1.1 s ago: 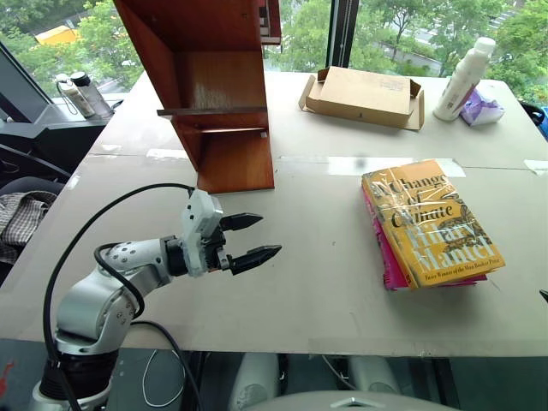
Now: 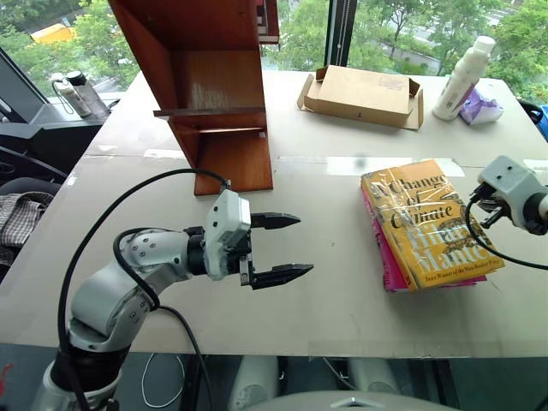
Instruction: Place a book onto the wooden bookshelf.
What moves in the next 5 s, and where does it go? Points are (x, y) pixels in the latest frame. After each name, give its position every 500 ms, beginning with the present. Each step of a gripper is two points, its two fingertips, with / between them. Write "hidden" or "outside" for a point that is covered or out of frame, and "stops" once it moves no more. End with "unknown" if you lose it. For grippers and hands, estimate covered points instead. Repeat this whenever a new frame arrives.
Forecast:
yellow book: (427, 222) (401, 229) (377, 236) (371, 239) (364, 241) (366, 241) (370, 241) (364, 210) (356, 171) (347, 101) (267, 61)
pink book: (420, 229) (402, 236) (386, 242) (388, 241) (390, 241) (391, 241) stops
left gripper: (301, 220)/(313, 266) (285, 229)/(298, 274) (268, 238)/(281, 282) (260, 243)/(273, 285) (264, 242)/(277, 273) (295, 246)/(289, 249) (324, 234)/(315, 244) (338, 212)/(330, 220) (333, 182)/(327, 188) (323, 121)/(317, 130) (262, 63)/(258, 80)
right gripper: (467, 205)/(471, 214) (449, 203)/(453, 210) (445, 204)/(448, 211) (414, 216)/(416, 222) (426, 214)/(423, 225) (496, 246)/(488, 283) (488, 243)/(476, 281) (477, 231)/(463, 268) (467, 219)/(451, 254) (465, 179)/(447, 211) (468, 125)/(448, 156)

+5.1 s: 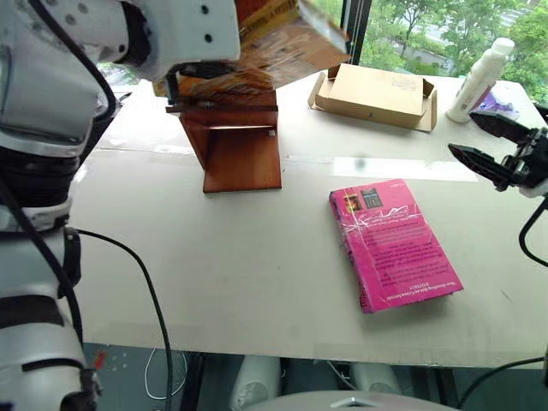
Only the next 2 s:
yellow book: (251, 53) (228, 81) (229, 92) (240, 91) (243, 92)
left gripper: (250, 51)/(247, 70) (237, 69)/(234, 94) (251, 90)/(252, 123) (289, 170)/(308, 201) (241, 235)/(258, 254)
right gripper: (469, 114)/(448, 145) (457, 102)/(440, 135) (460, 108)/(443, 142) (486, 134)/(468, 166) (539, 229)/(518, 250)

